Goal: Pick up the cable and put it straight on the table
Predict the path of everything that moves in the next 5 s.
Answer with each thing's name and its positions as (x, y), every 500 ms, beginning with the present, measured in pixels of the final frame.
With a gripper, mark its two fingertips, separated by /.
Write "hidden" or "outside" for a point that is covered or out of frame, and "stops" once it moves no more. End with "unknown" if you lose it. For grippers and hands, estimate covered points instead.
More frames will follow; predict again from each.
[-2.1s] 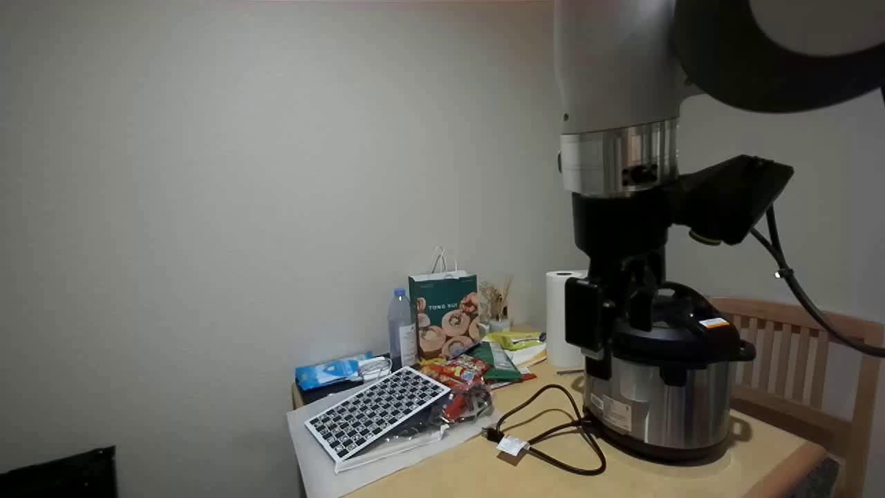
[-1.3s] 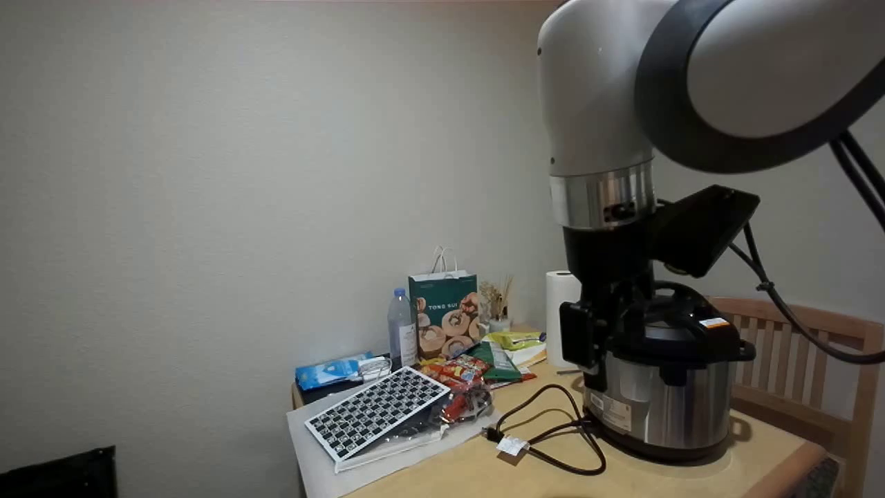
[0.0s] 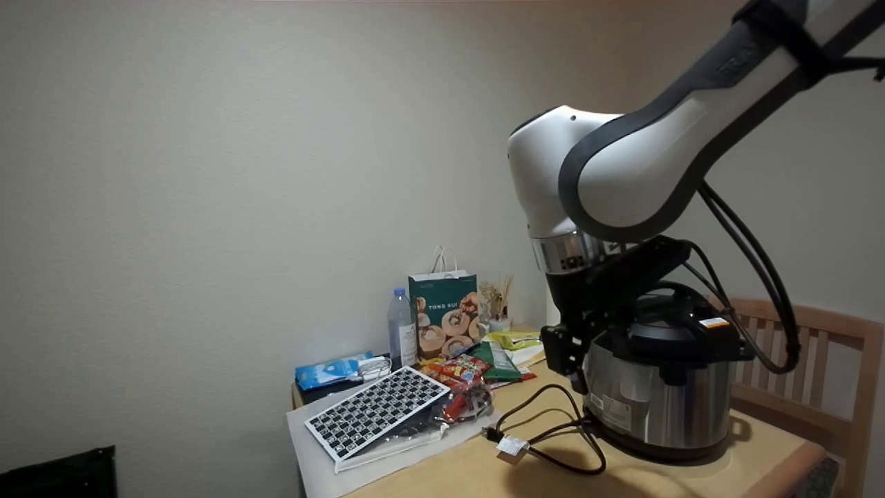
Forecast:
gripper: (624, 357)/(583, 390) (615, 358)/(578, 388) (593, 373)/(559, 405) (573, 405)/(548, 444) (570, 403)/(546, 442) (555, 413)/(538, 454) (544, 421)/(531, 464) (543, 417)/(533, 460) (547, 413)/(539, 453) (532, 440)/(525, 477) (528, 461)/(525, 480)

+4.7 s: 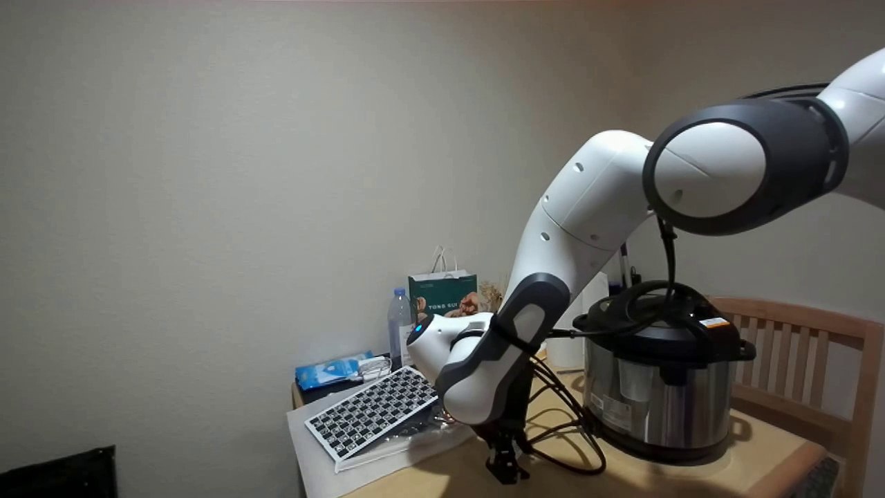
black power cable: (546, 433) (546, 433) (546, 433) (546, 433) (546, 433) (546, 432) (542, 432) (522, 436) (519, 444) (512, 458) (515, 466)
gripper: (530, 451)/(526, 479) (527, 456)/(524, 480) (528, 438)/(522, 477) (541, 438)/(531, 474) (554, 448)/(544, 473) (551, 457)/(547, 466) (549, 459)/(546, 463) (509, 466)/(507, 471) (493, 478)/(489, 485) outside outside

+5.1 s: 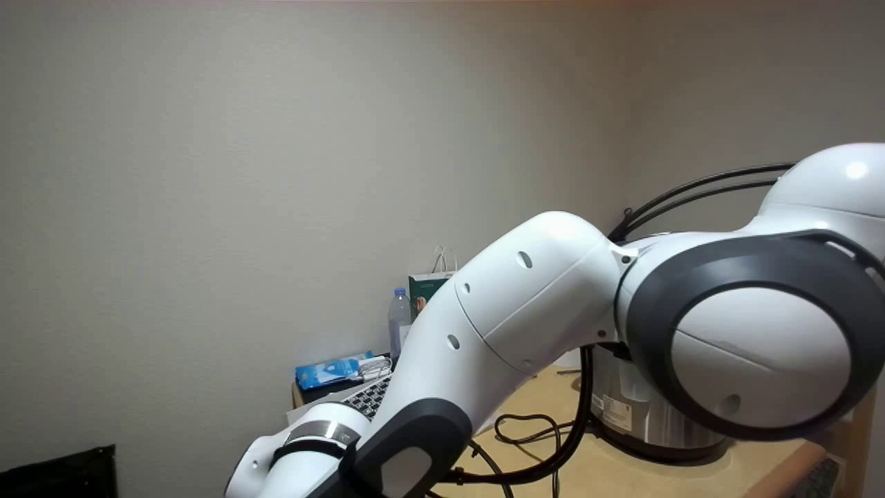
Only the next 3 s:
black power cable: (517, 468) (507, 468) (498, 469) (488, 470) hidden (473, 470) (474, 468)

